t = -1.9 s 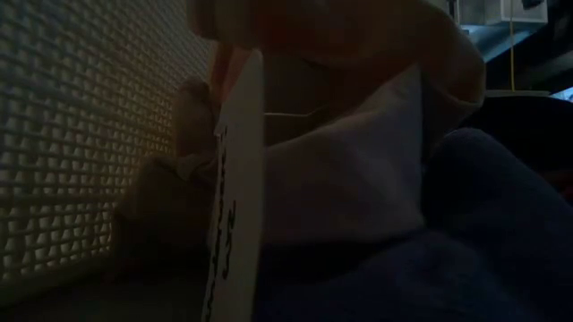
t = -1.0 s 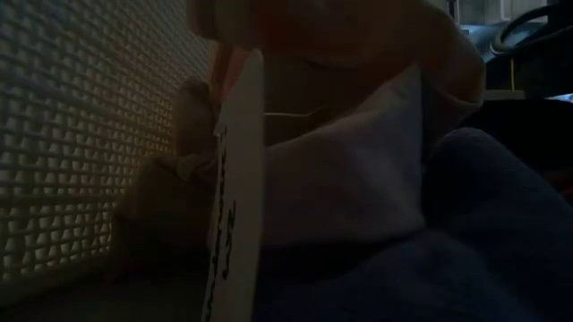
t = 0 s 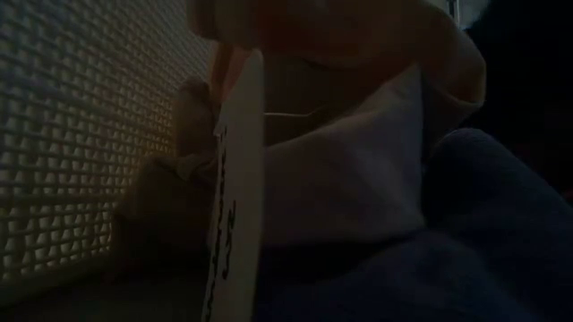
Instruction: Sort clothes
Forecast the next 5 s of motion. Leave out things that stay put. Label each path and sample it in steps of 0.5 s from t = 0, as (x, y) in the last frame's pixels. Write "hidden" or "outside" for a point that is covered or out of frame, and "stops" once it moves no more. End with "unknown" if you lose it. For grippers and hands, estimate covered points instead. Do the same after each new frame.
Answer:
black garment: (524, 121) (499, 106) (466, 116) hidden hidden hidden hidden hidden hidden hidden hidden

